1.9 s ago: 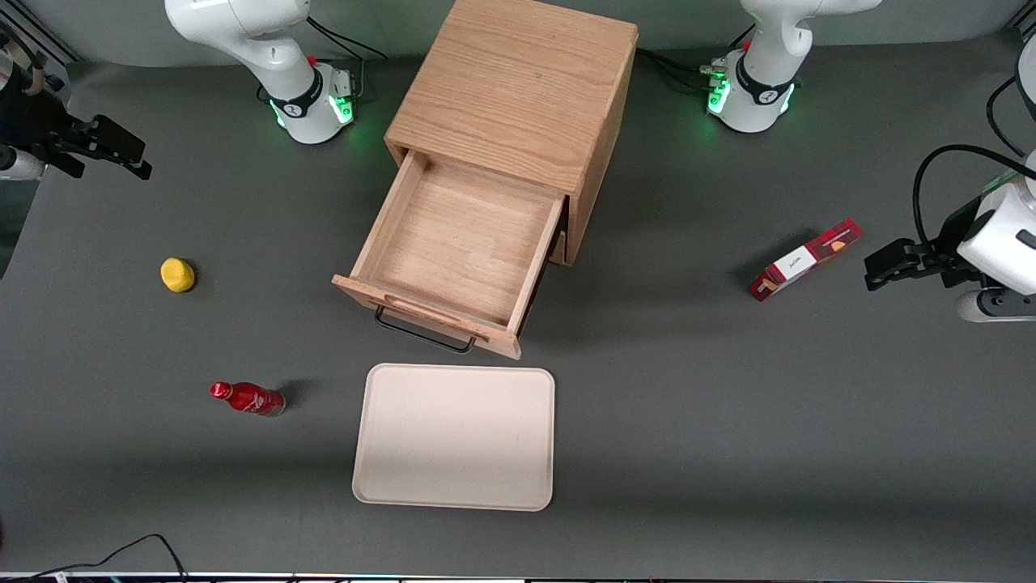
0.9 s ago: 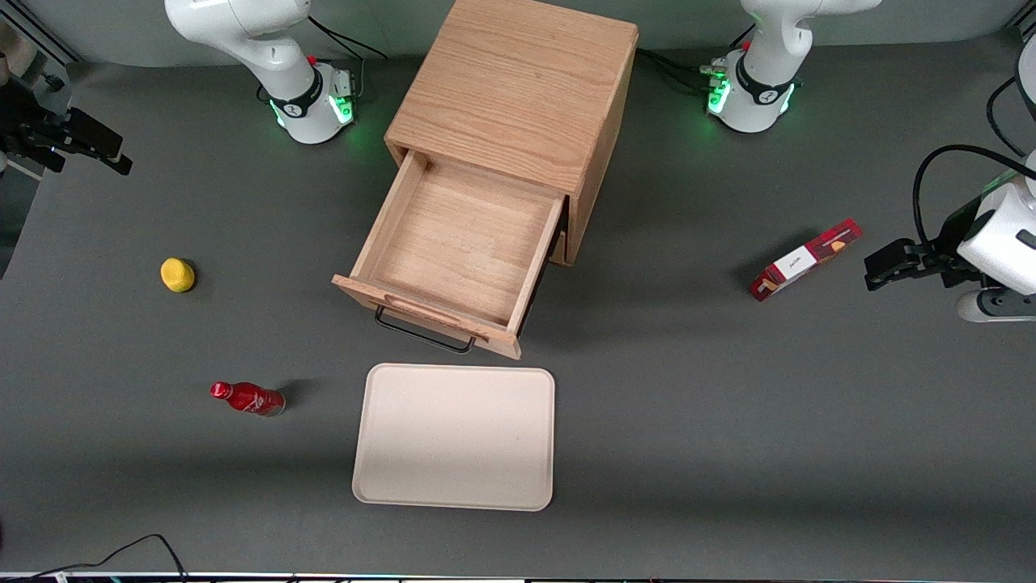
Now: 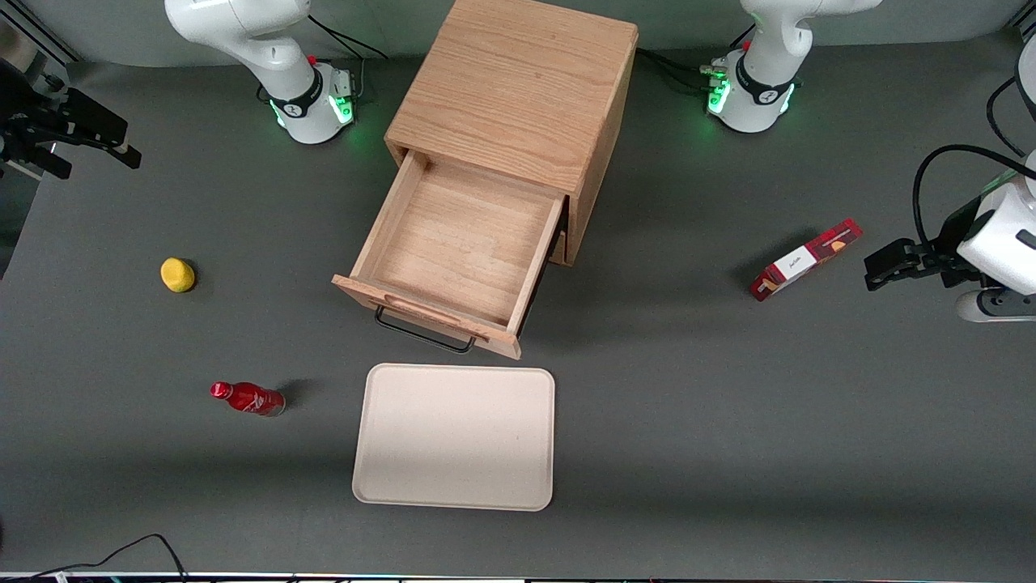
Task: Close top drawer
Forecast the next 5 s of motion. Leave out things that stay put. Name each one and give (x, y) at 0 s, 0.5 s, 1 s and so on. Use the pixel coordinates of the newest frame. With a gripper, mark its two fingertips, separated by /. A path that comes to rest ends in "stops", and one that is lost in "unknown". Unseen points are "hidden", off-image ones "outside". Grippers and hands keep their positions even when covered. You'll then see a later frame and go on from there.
left gripper: (138, 165)/(141, 157) (223, 224)/(225, 217) (303, 279)/(304, 272) (332, 295)/(334, 290) (359, 311)/(363, 306) (379, 317)/(382, 312) (393, 321)/(396, 316) (401, 324)/(405, 319) (408, 325)/(411, 320) (418, 321)/(421, 317) (425, 305)/(430, 303)

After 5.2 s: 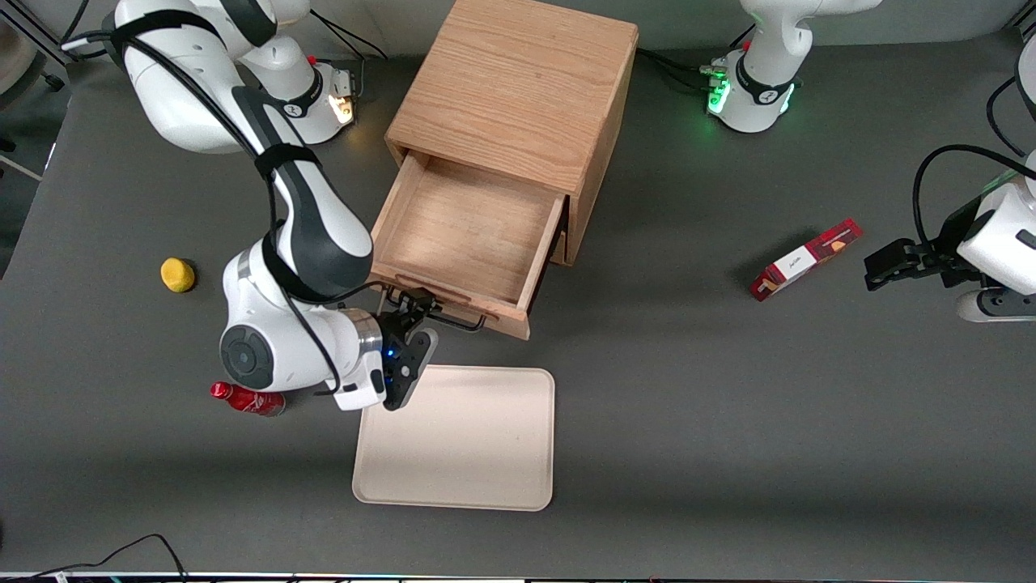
wooden top drawer: (466, 230) (475, 209) (481, 194) (486, 182) (492, 167) (497, 156) (502, 144) (505, 135) stops
left gripper: (427, 300)/(432, 298) (436, 275)/(441, 274) (438, 256)/(443, 254) (444, 244)/(449, 242) (453, 227)/(458, 225) (458, 214)/(463, 212) (463, 202)/(468, 200) (469, 192)/(474, 190) (474, 186)/(478, 184) (476, 173)/(481, 172) (479, 161)/(484, 160)

